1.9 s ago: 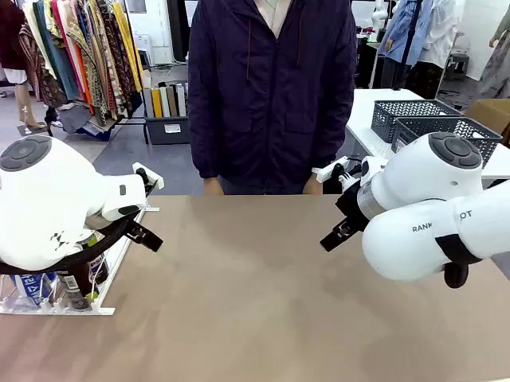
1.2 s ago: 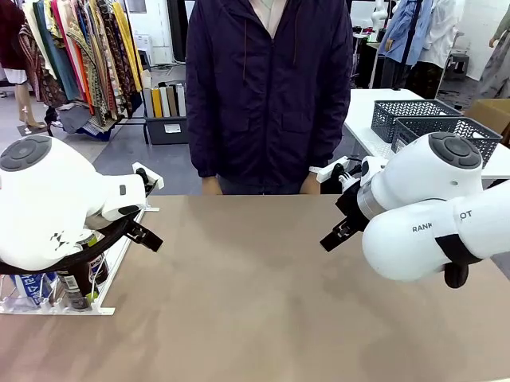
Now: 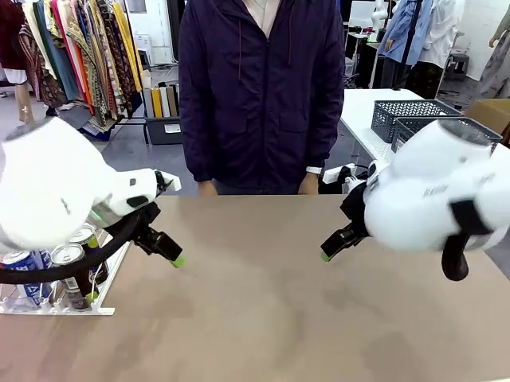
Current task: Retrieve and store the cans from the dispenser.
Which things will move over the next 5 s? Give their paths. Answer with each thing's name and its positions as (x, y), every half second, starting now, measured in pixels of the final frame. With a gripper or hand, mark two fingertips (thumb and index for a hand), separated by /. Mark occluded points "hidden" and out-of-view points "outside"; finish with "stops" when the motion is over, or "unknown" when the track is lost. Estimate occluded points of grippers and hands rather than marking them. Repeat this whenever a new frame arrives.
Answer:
dark gray plastic basket: (446, 143) (446, 143) (446, 143) (447, 146) (436, 186) (408, 225) (388, 238) stops
hand on the left: (218, 202)/(212, 211) (234, 206)/(228, 214) (339, 188)/(335, 195) (408, 158)/(405, 165) (393, 159)/(395, 175) (348, 176)/(348, 199) (323, 179)/(322, 195) (276, 190)/(272, 197) (261, 198)/(255, 206) (260, 203)/(255, 211) (248, 197)/(243, 205)
hand on the right: (300, 195)/(305, 205) (318, 192)/(324, 197) (364, 146)/(358, 157) (390, 126)/(391, 135) (404, 142)/(410, 145) (396, 171)/(406, 170) (385, 182)/(397, 181) (355, 183)/(360, 193) (352, 188)/(357, 196) (350, 191)/(354, 198) (341, 190)/(346, 198)
robot's left gripper: (177, 262)/(152, 249) (114, 184)/(95, 203) outside outside outside outside outside outside (26, 233)/outside (35, 253)/outside (38, 260)/outside
robot's right gripper: (351, 243)/(324, 256) (395, 201)/(388, 186) outside (507, 208)/outside outside stops

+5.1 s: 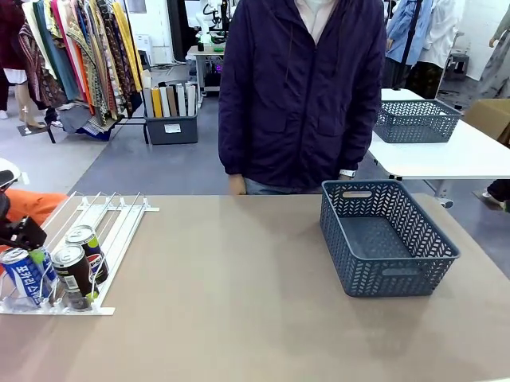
blue Pocari Sweat can: (26, 277) (26, 277) (26, 276) (14, 258) (3, 229) (55, 227) (122, 233) (189, 239) (243, 268) (249, 271) (248, 269)
blue Pocari Sweat can: (33, 256) (33, 256) (33, 256) (28, 263) (21, 276) stops
hand on the left: (245, 195)/(240, 204) (237, 199)/(231, 207) (227, 200)/(221, 208) (227, 200)/(221, 209) (227, 201)/(222, 210) (227, 201)/(222, 210) (227, 201)/(222, 210) (227, 201)/(222, 209) (227, 201)/(222, 209) (226, 201)/(221, 209) (224, 197)/(220, 206)
hand on the right: (339, 190)/(343, 198) (327, 191)/(332, 200) (312, 194)/(318, 203) (309, 195)/(315, 204) (310, 196)/(316, 204) (313, 195)/(319, 204) (317, 194)/(323, 203) (320, 193)/(326, 203) (315, 193)/(321, 203) stops
robot's left gripper: (38, 261)/outside (36, 263)/(3, 267) (36, 263)/(8, 266) (14, 240)/outside outside outside outside (187, 227)/(170, 213) (261, 273)/(245, 258) (257, 270)/(241, 255) (261, 259)/(238, 238)

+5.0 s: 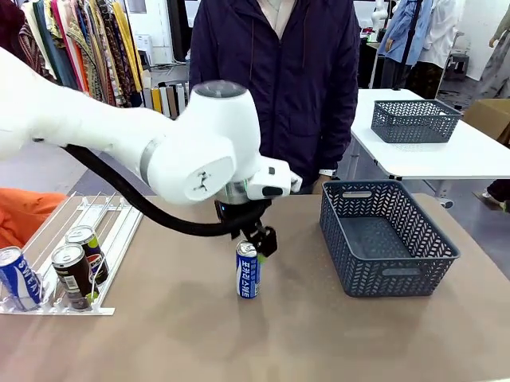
blue Pocari Sweat can: (248, 269) (248, 269) (263, 259) (300, 240) (333, 228) (367, 217) (381, 213) stops
hand on the left: (224, 197)/(220, 206) (253, 180)/(254, 187) (271, 219)/(255, 238) (290, 207)/(279, 223) (289, 189)/(280, 201) (289, 170)/(282, 178) (279, 172)/(273, 179) (263, 187)/(258, 196) (253, 199)/(249, 208) (249, 194)/(244, 203) (237, 198)/(232, 207)
hand on the right: (313, 196)/(320, 205) (313, 194)/(320, 203) (316, 190)/(321, 197) (320, 189)/(325, 195) (329, 188)/(334, 195) (338, 188)/(343, 196) (343, 188)/(348, 197) (346, 188)/(351, 197) (351, 189)/(355, 197) (343, 189)/(348, 198) (335, 193)/(340, 201)
robot's left gripper: (261, 259)/(238, 238) (184, 187)/(157, 168) (7, 144)/outside outside outside outside outside outside outside (20, 239)/outside (21, 265)/outside

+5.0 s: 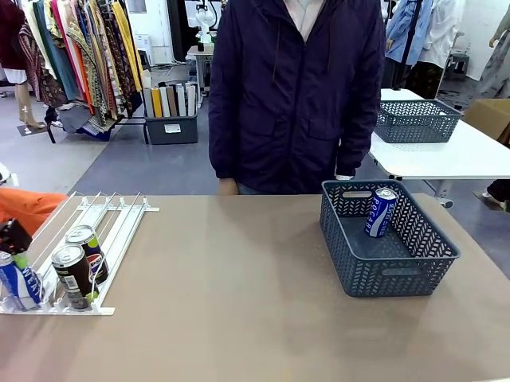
blue Pocari Sweat can: (19, 279) (20, 279) (20, 280) (21, 280) (12, 259) (1, 220) (2, 224) (101, 222) (187, 225) (216, 247) (244, 269)
hand on the right: (335, 193)/(340, 201) (330, 194)/(336, 202) (325, 195)/(331, 203) stops
robot's left gripper: (21, 265)/outside (32, 275)/outside (30, 272)/outside (25, 274)/outside (10, 250)/outside outside outside (45, 197)/(17, 201) (216, 229)/(194, 223) (259, 279)/(239, 269) (258, 273)/(238, 264)

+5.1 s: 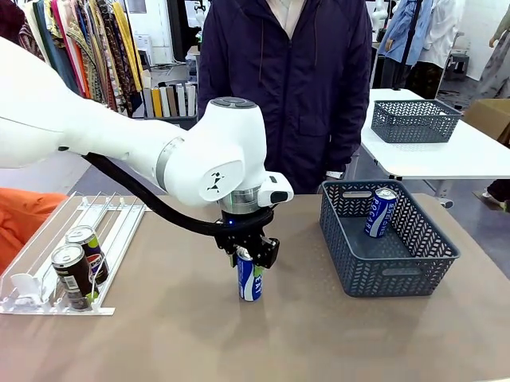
blue Pocari Sweat can: (250, 273) (251, 271) (251, 271) (251, 271) (304, 198) (348, 200) (354, 213) stops
hand on the left: (229, 202)/(224, 211) (228, 201)/(223, 209) (263, 175)/(261, 185) (265, 249)/(243, 271) (309, 163)/(300, 178) (367, 179)/(358, 191) (343, 184)/(340, 193) (270, 179)/(265, 186) (256, 194)/(249, 203) (269, 192)/(264, 201) (313, 179)/(312, 191)
hand on the right: (324, 193)/(329, 202) (323, 193)/(328, 202) (316, 193)/(322, 202) (315, 190)/(320, 197) (316, 189)/(322, 197) (330, 188)/(335, 196) (337, 188)/(342, 196) (345, 189)/(349, 198) (350, 189)/(355, 198) (361, 186)/(367, 194) (388, 176)/(402, 181)
robot's left gripper: (258, 274)/(238, 264) (264, 252)/(230, 237) (180, 192)/(148, 188) (7, 171)/(1, 196) outside outside outside (27, 200)/outside (55, 236)/(20, 232) (47, 227)/(11, 225) (73, 236)/(34, 234)

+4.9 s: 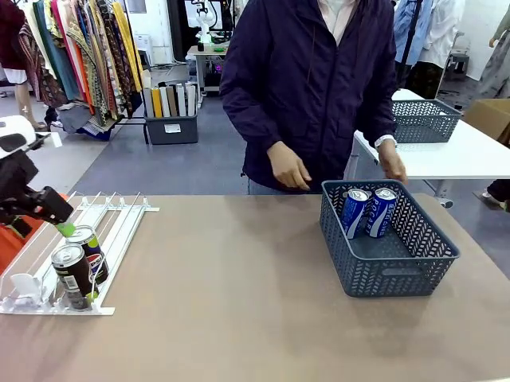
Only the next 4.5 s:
dark gray plastic basket: (388, 238) (391, 231) (423, 192) (443, 151) (449, 146) stops
blue Pocari Sweat can: (381, 213) (380, 206) (402, 174) (413, 143) (420, 140) (424, 139) stops
blue Pocari Sweat can: (354, 213) (356, 207) (391, 179) (418, 151) (428, 146) (434, 145) stops
black Pepsi can: (76, 276) (76, 276) (76, 276) (76, 276) (75, 277) (71, 265) (47, 223) (45, 205) (65, 205) (173, 243)
black Pepsi can: (88, 255) (88, 255) (88, 255) (88, 255) (88, 255) (88, 255) (80, 271) (77, 277) stops
hand on the left: (310, 179)/(308, 189) (326, 179)/(325, 199) (370, 162)/(379, 181) (410, 144)/(423, 154) (430, 137)/(438, 149) (342, 177)/(336, 185) (270, 187)/(264, 194) (246, 193)/(241, 200) (253, 199)/(247, 208) (261, 203)/(256, 212)
hand on the right: (389, 176)/(402, 182) (385, 175)/(398, 178) (385, 154)/(397, 153) (382, 129)/(392, 130) (394, 125)/(403, 124) (345, 175)/(351, 179) (346, 190)/(351, 197) (344, 195)/(350, 204) (345, 195)/(350, 203) (343, 192)/(348, 198)
robot's left gripper: (70, 234)/(30, 233) (78, 246)/(38, 243) (88, 260)/(47, 259) (93, 264)/(53, 263) (88, 267)/(61, 266) (85, 257)/(58, 255) (49, 207)/(19, 202) (42, 197)/(12, 193) (51, 197)/(20, 195) (199, 225)/(170, 225)

